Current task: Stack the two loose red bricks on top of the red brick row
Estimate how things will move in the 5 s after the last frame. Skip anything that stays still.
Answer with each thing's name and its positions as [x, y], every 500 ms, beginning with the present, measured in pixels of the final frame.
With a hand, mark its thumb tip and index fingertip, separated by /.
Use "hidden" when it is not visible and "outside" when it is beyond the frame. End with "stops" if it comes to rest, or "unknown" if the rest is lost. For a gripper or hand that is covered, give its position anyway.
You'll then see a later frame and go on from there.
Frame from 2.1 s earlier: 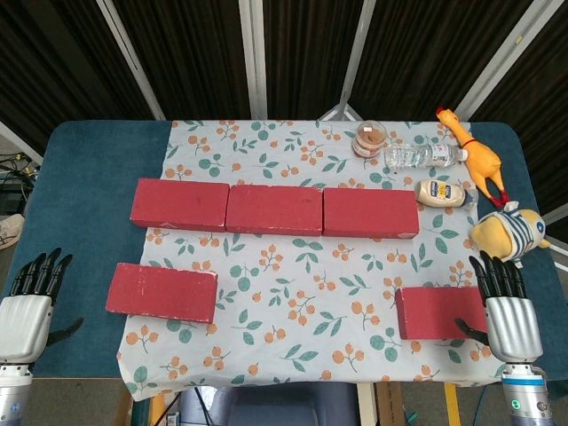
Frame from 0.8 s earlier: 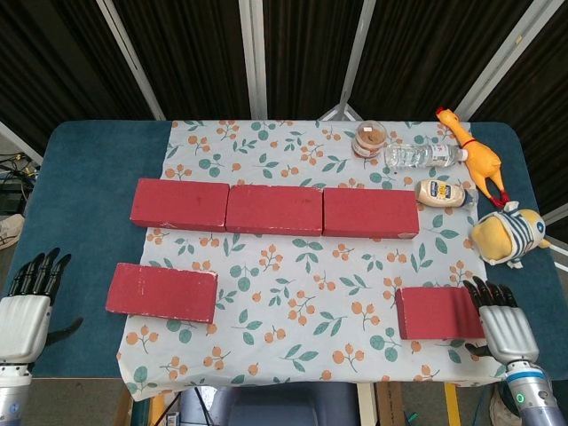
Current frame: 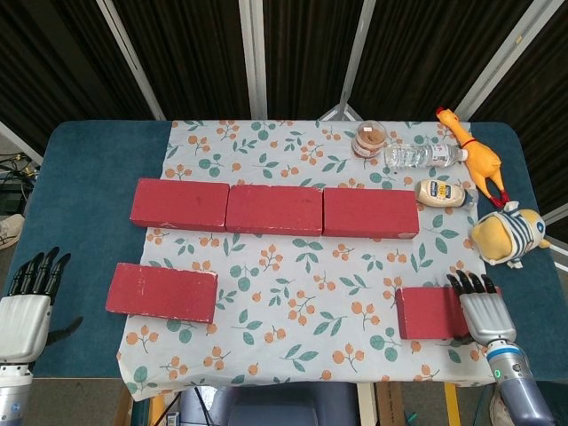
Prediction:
red brick: [451, 312] [452, 311] [452, 311] [452, 308] [451, 306] [442, 292] [420, 252] [369, 210] [328, 199] [310, 200] [308, 201]
left hand: [83, 317]/[70, 254] [84, 318]/[73, 255] [84, 318]/[73, 255] [85, 318]/[74, 255] [86, 318]/[75, 255] [85, 317]/[74, 254] [83, 314]/[71, 251] [80, 308]/[67, 245] [75, 303]/[60, 240] [71, 300]/[54, 237] [70, 299]/[53, 237]
right hand: [453, 337]/[447, 275] [460, 335]/[454, 272] [461, 341]/[455, 279] [456, 335]/[446, 275] [452, 334]/[440, 276] [444, 320]/[432, 263] [423, 282]/[408, 221] [366, 238]/[353, 179] [317, 222]/[312, 168] [300, 222]/[296, 169] [300, 222]/[294, 170]

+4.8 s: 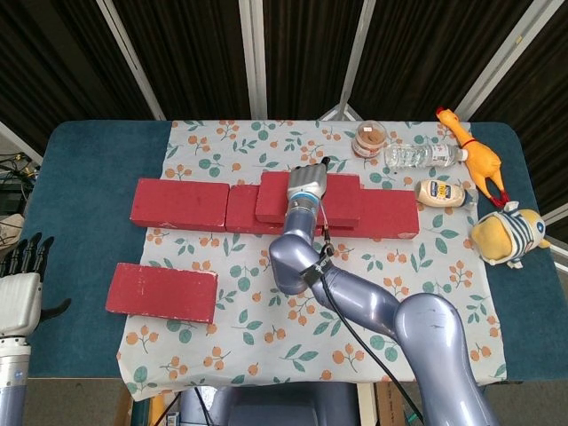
left hand: [70, 299]/[53, 237] [70, 298]/[54, 237] [71, 299]/[55, 238] [72, 299]/[56, 238] [72, 299]/[56, 238] [73, 299]/[58, 238] [73, 299]/[57, 238] [71, 300]/[55, 238] [67, 297]/[48, 236] [90, 311]/[82, 249] [109, 319]/[113, 255]
right hand: [299, 221]/[295, 169] [301, 223]/[295, 172] [305, 223]/[299, 172] [309, 223]/[302, 172] [311, 225]/[304, 174] [311, 225]/[304, 172] [311, 225]/[304, 173] [311, 225]/[303, 170] [309, 225]/[292, 167] [379, 257]/[378, 189] [438, 296]/[449, 225]

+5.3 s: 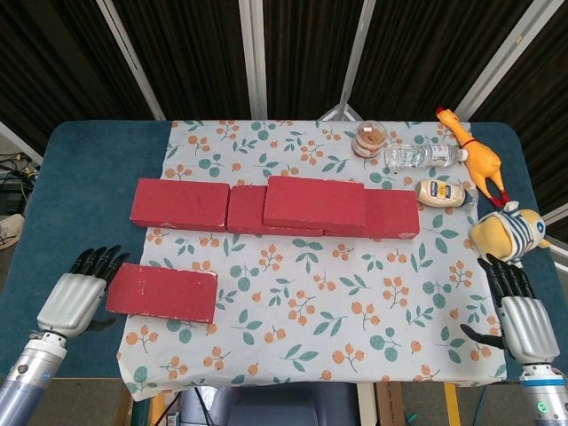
red brick: [162, 293] [162, 293] [162, 293] [162, 293] [162, 292] [162, 290] [164, 281] [178, 243] [188, 199] [191, 192] [192, 192]
left hand: [115, 319]/[129, 254] [132, 317]/[154, 256] [144, 318]/[166, 260] [149, 319]/[171, 263] [151, 318]/[174, 263] [150, 315]/[175, 261] [152, 306]/[176, 253] [162, 269]/[185, 214] [173, 223]/[197, 169] [179, 213]/[205, 163] [181, 213]/[205, 163]
right hand: [461, 326]/[478, 258] [465, 326]/[484, 260] [465, 327]/[484, 260] [465, 327]/[485, 261] [466, 328]/[486, 261] [467, 328]/[487, 261] [469, 327]/[488, 261] [471, 323]/[493, 259] [478, 318]/[504, 256] stops

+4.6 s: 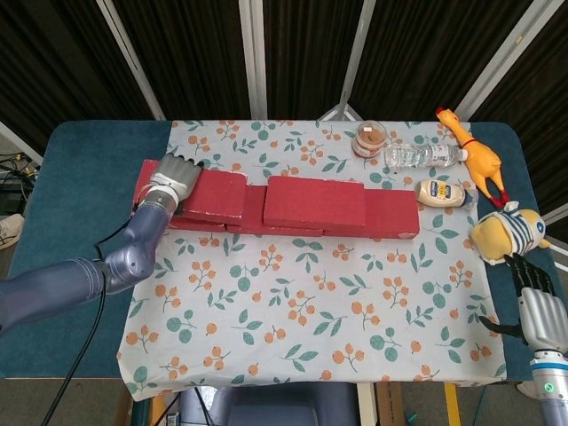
red brick: [190, 193] [193, 191] [199, 192] [206, 194] [211, 195] [215, 195] stops
left hand: [178, 214]/[203, 163] [182, 213]/[205, 163] [188, 213]/[210, 164] [194, 215]/[216, 166] [199, 216]/[221, 167] [202, 216]/[224, 167] stops

